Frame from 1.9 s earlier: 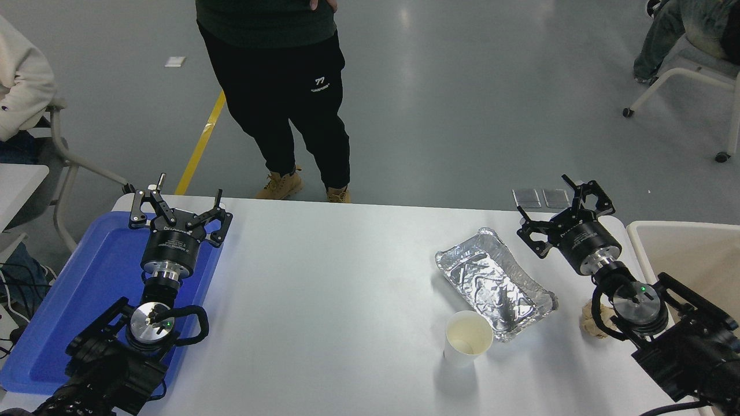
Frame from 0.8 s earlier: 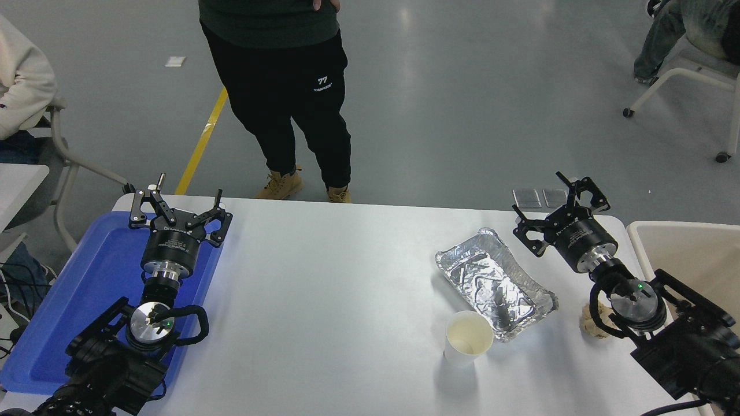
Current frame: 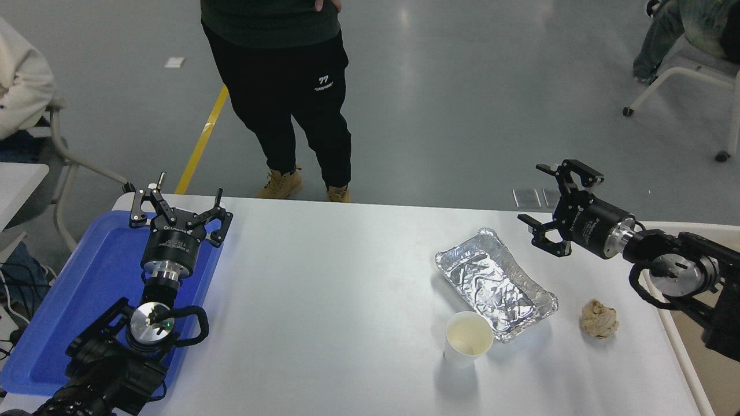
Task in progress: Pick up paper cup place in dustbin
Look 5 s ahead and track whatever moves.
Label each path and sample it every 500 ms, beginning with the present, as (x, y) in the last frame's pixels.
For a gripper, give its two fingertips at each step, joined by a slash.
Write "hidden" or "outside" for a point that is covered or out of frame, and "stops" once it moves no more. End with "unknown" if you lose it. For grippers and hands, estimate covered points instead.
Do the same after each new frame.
robot's right gripper: (532, 171)/(520, 217) (517, 196)/(534, 234) (517, 205)/(551, 231) (496, 213)/(540, 224) (478, 234)/(525, 236) (490, 259)/(541, 254) (506, 276)/(561, 272) (504, 291)/(560, 288) (495, 303)/(548, 300) (477, 317)/(526, 315) (466, 333)/(513, 330)

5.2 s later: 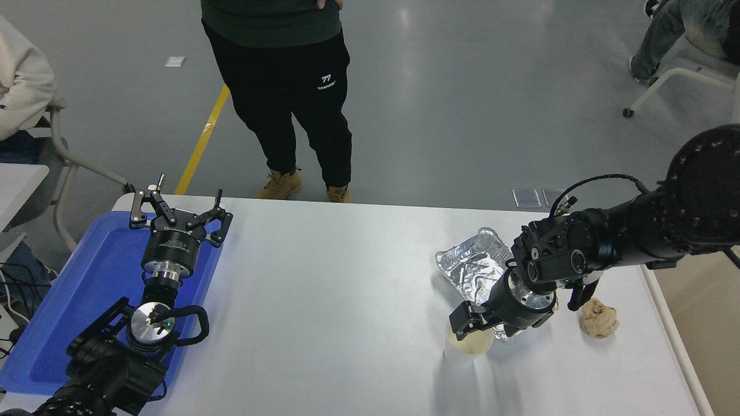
white paper cup: (467, 339) (465, 337) (466, 328) (501, 272) (528, 242) (548, 227) (583, 218) (653, 204) (725, 205) hidden hidden
robot's right gripper: (463, 336)/(506, 333) (478, 338)/(478, 338) (482, 330)/(482, 330) (514, 287)/(514, 287) (550, 245)/(550, 245) (568, 228)/(568, 228) (600, 222)/(600, 222) (689, 199)/(689, 199) outside outside outside

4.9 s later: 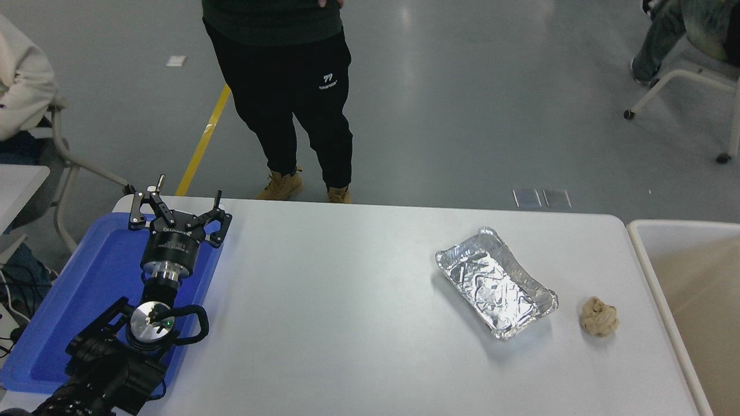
robot's right gripper: outside outside outside outside (731, 310)/outside (708, 287)/outside (655, 240)/(702, 260) (625, 206)/(675, 213) (584, 193)/(634, 191) (519, 192)/(567, 184) (477, 224)/(526, 211)

